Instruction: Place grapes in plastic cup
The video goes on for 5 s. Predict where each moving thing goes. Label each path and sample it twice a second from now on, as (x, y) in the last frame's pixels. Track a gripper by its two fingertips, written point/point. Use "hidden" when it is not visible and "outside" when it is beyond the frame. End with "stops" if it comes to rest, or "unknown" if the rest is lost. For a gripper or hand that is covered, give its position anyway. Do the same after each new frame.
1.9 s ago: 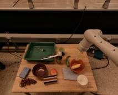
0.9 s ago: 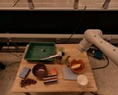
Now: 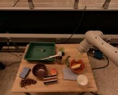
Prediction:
robot's right gripper: (75, 61)/(76, 51) (75, 70)/(76, 58) (70, 78)/(71, 63) (59, 78)/(61, 63) (53, 78)/(56, 63) (48, 77)/(51, 63) (45, 78)/(48, 63) (45, 78)/(47, 63) (37, 82)/(39, 67) (28, 88)/(28, 72) (26, 91)/(25, 76)

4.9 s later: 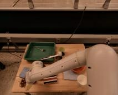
bunch of red grapes: (28, 82) (28, 82) (28, 82) (28, 82) (28, 82) (28, 82) (28, 82) (27, 82) (28, 81) (28, 80) (31, 78)
dark purple bowl: (40, 71) (40, 71) (40, 71) (40, 71) (40, 70) (41, 70) (42, 70) stops
white dish brush: (54, 56) (54, 56) (54, 55) (53, 55) (49, 55) stops
robot's right gripper: (26, 91)/(25, 76) (26, 92)/(26, 77) (26, 92)/(26, 77) (27, 92)/(27, 77) (28, 91)/(28, 77) (29, 90)/(29, 76) (30, 89)/(30, 76) (30, 85)/(30, 80) (29, 83)/(29, 81) (28, 81)/(28, 79) (31, 79)/(31, 78)

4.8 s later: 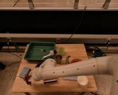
bunch of red grapes: (28, 79) (36, 76) (44, 71) (52, 65) (56, 62) (59, 60) (60, 58) (63, 54) (68, 48) (64, 47) (62, 47)
robot's right gripper: (29, 80)/(29, 78) (37, 78)/(37, 76) (46, 72)/(46, 70) (53, 66)/(53, 65) (57, 63)/(58, 62) (59, 61)/(60, 60) (59, 61)/(59, 59) (65, 54)/(66, 53) (68, 49)/(68, 48) (64, 48)/(65, 47) (61, 49)/(64, 45)

